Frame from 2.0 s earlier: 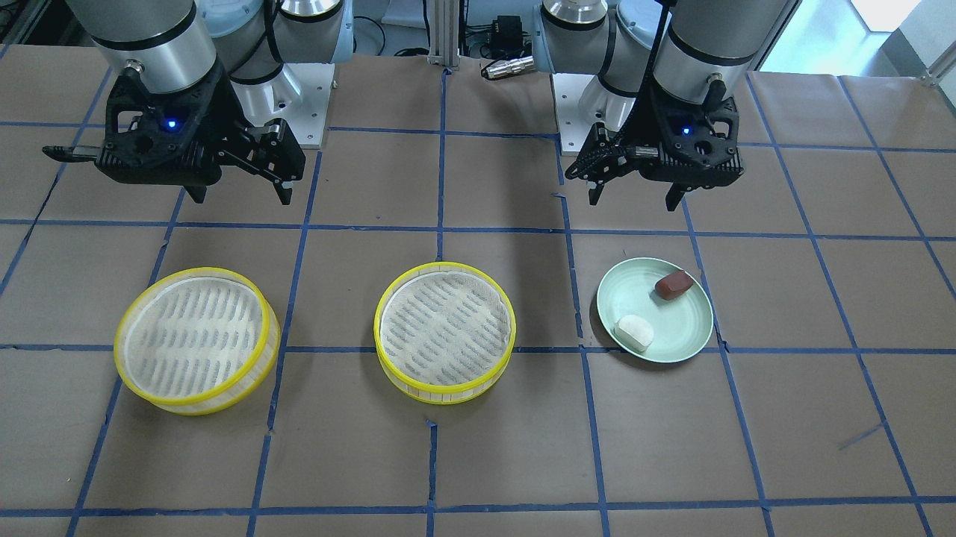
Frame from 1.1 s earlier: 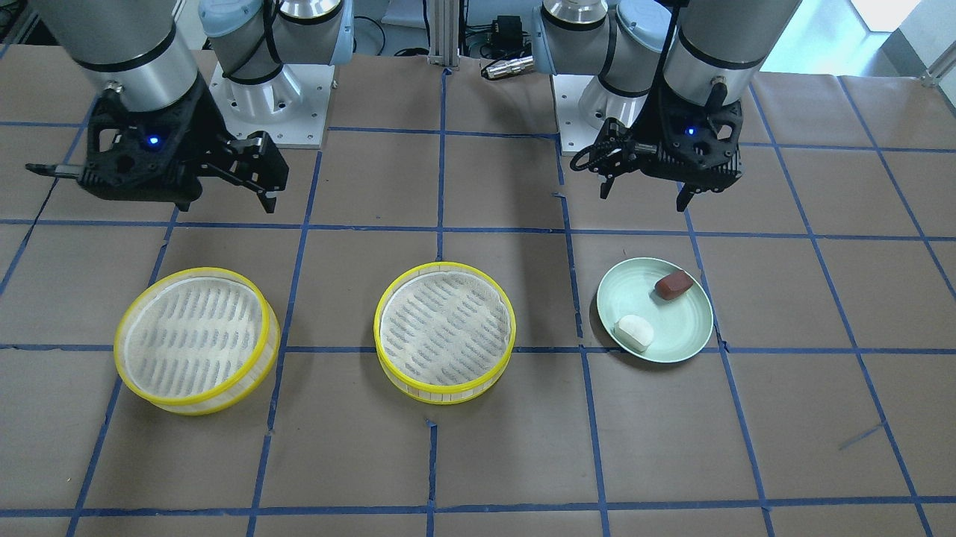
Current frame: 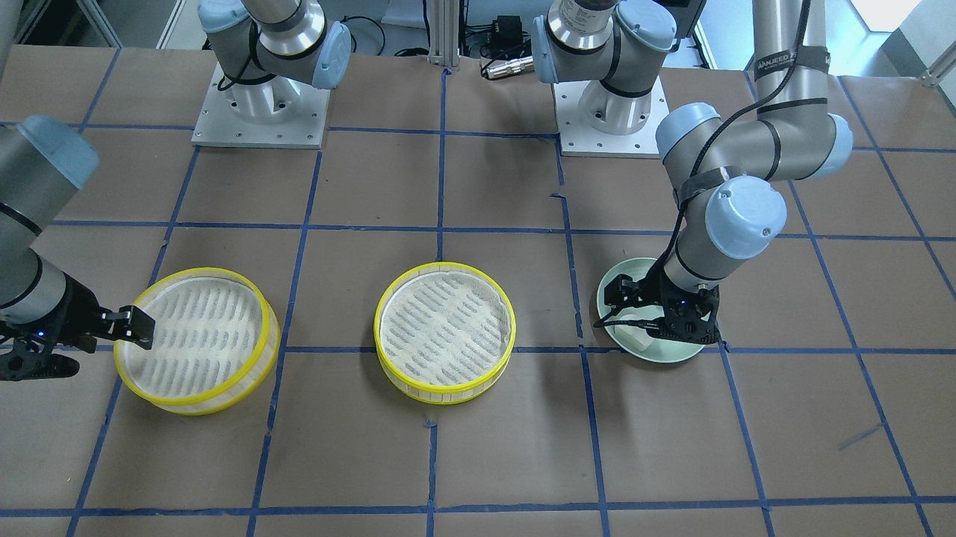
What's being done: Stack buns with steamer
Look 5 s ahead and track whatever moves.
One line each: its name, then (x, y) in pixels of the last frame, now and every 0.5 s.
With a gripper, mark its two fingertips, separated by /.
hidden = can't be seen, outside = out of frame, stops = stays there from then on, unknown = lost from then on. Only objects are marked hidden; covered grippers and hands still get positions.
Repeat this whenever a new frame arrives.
yellow-rimmed steamer tray: (196, 340) (194, 339) (192, 339) (230, 335) (280, 330) (330, 325) (387, 321) (445, 318) stops
white bun: (635, 331) (638, 330) (640, 330) (597, 333) (539, 338) (482, 343) hidden hidden hidden hidden hidden
robot's left gripper: (667, 318)/(615, 311) (655, 322)/(615, 317) (641, 324)/(638, 324) (587, 294)/(586, 294) (492, 298)/(487, 298) (523, 306)/(482, 306) (662, 313)/(605, 305) (702, 292)/(651, 282) (690, 290)/(650, 283) (679, 294)/(668, 293) (673, 291)/(667, 290)
robot's right gripper: (151, 344)/(99, 348) (138, 348)/(104, 351) (126, 345)/(120, 346) (98, 324)/(92, 325) (140, 321)/(134, 321) (233, 318)/(227, 318) (348, 306)/(342, 305) (373, 307)/(368, 307) stops

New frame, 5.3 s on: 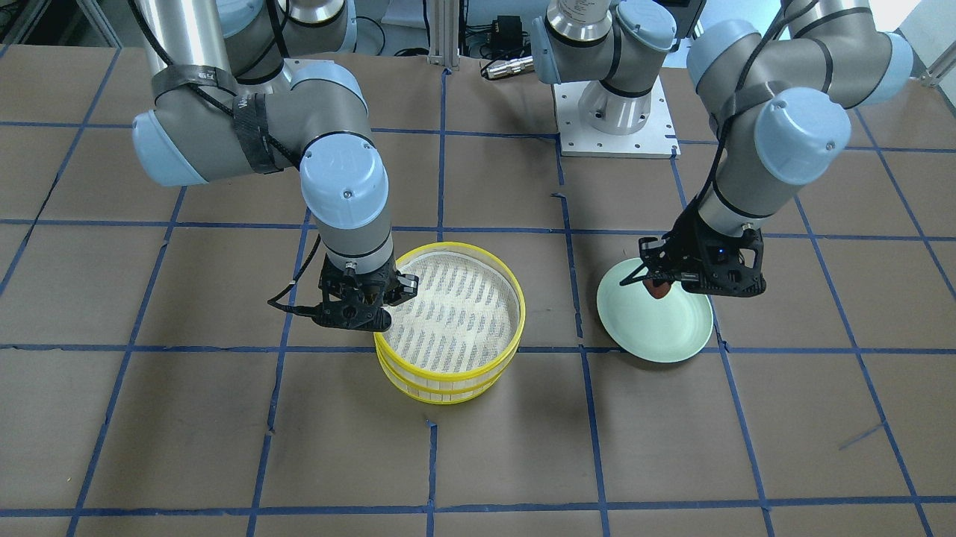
brown bun: (659, 285) (585, 258) (562, 262) (510, 285) (450, 312) (421, 333) (405, 345) stops
robot's left gripper: (641, 271)/(636, 270) (585, 253)/(580, 252) (570, 258)/(565, 257) (531, 275)/(526, 273) (489, 301)/(454, 295) (516, 300)/(452, 288) (621, 273)/(553, 261) (691, 213)/(620, 206) (695, 195)/(624, 187) (691, 189)/(621, 182) (690, 189)/(620, 181)
robot's right gripper: (377, 306)/(372, 305) (371, 307)/(366, 306) (379, 308)/(355, 306) (336, 279)/(271, 270) (276, 189)/(205, 183) (273, 175)/(200, 169) (272, 172)/(199, 167) (271, 174)/(198, 168) (265, 172)/(191, 167) (262, 159)/(188, 153) (261, 156)/(185, 150)

